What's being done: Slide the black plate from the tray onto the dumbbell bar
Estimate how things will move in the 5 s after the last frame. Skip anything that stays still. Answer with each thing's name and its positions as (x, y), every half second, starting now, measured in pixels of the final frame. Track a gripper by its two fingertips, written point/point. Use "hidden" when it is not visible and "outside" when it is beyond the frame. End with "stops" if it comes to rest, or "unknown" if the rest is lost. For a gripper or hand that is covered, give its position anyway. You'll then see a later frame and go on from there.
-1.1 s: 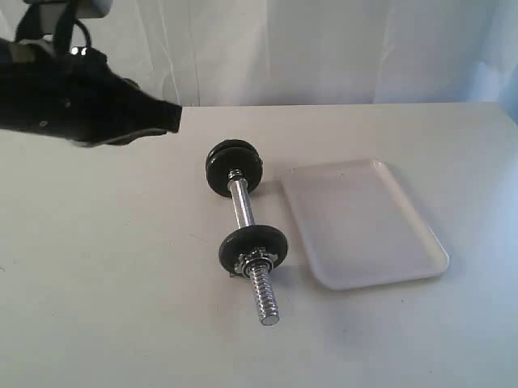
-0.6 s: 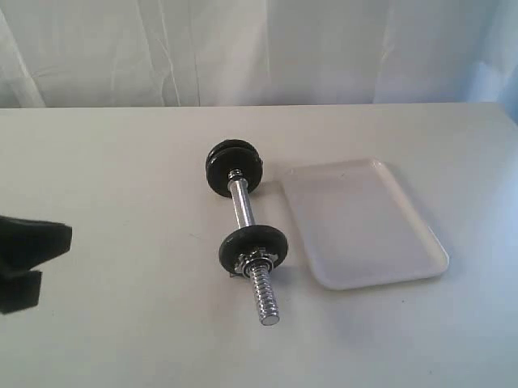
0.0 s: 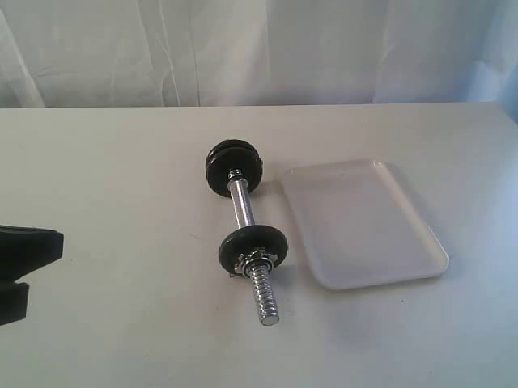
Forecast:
robot's left gripper: (57, 247)/(60, 248) (57, 247)/(60, 248) (57, 247)/(60, 248) (57, 247)/(60, 248) (57, 247)/(60, 248) outside/(2, 283) outside outside outside stops

